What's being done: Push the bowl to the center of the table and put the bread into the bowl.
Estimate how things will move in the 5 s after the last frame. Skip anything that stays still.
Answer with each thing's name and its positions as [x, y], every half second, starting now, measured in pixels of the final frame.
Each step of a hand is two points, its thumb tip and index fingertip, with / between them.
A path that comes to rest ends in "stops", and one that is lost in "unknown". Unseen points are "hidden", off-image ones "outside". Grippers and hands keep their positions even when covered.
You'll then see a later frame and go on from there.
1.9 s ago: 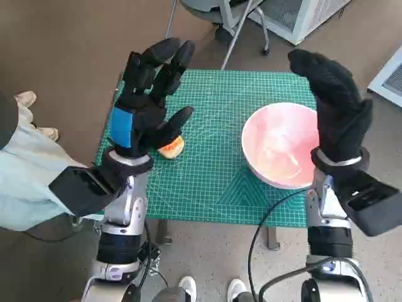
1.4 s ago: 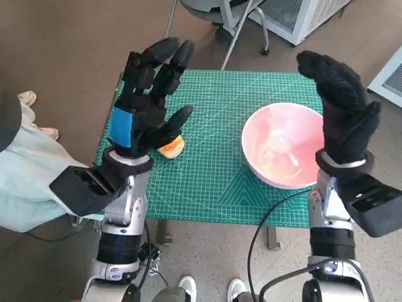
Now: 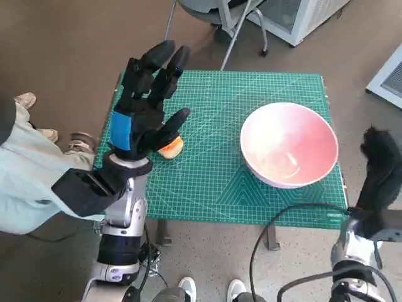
pink bowl: [290, 146] [290, 146] [269, 142] [256, 138] [242, 134] stops
left robot hand: [188, 110]/[187, 47] [185, 111]/[184, 48] [178, 115]/[174, 55] [168, 120]/[164, 59] [160, 126]/[154, 68] [140, 130]/[133, 79] [139, 124]/[150, 72] [147, 133]/[167, 93] [151, 140]/[179, 109] [154, 147]/[184, 126] [155, 149]/[182, 135]
right robot hand: [401, 154]/[374, 129] [383, 152]/[358, 135] [361, 130]/[335, 116] [352, 110]/[325, 98] [337, 98]/[310, 89] [349, 85]/[320, 75] [365, 58]/[320, 29] [350, 102]/[281, 52] [344, 121]/[266, 64] [344, 124]/[267, 66] [345, 126]/[270, 69]

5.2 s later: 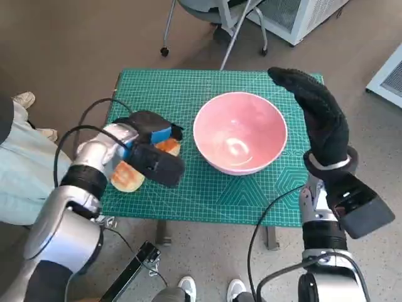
oblong striped bread: [161, 137] [158, 111] [194, 68] [230, 88] [238, 120] [236, 139] [239, 144] stops
round bread bun: [129, 174] [129, 174] [129, 174] [129, 174] [129, 174] [129, 174] [129, 174] [130, 174] [132, 173] [133, 171] [134, 164]
left robot hand: [155, 149]/[180, 136] [151, 126]/[175, 102] [183, 82]/[212, 54] [217, 100]/[249, 77] [223, 123]/[258, 98] [202, 126]/[243, 84] [157, 137]/[196, 84] [121, 167]/[153, 119] [120, 187]/[150, 145] [122, 195]/[149, 159] [127, 185]/[152, 155]
right robot hand: [345, 128]/[271, 70] [345, 128]/[271, 70] [347, 123]/[273, 70] [350, 119]/[276, 73] [353, 122]/[279, 75] [356, 122]/[282, 75] [356, 122]/[282, 75] [353, 121]/[279, 77] [350, 119]/[275, 77] [350, 118]/[274, 77] [353, 119]/[277, 77]

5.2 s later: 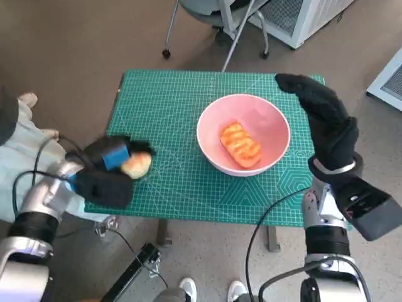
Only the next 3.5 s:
round bread bun: [134, 162] [171, 137] [209, 113] [230, 109] [225, 134] [223, 145] stops
left robot hand: [129, 181]/[153, 153] [165, 156]/[194, 129] [202, 132]/[235, 105] [221, 124]/[258, 98] [226, 130]/[261, 89] [229, 108]/[243, 45] [215, 92]/[214, 23] [199, 94]/[198, 26]
right robot hand: [355, 119]/[278, 77] [355, 119]/[278, 77] [354, 119]/[278, 76] [357, 119]/[281, 75] [367, 117]/[291, 71] [377, 106]/[304, 54] [381, 91]/[309, 36] [381, 80]/[306, 24]

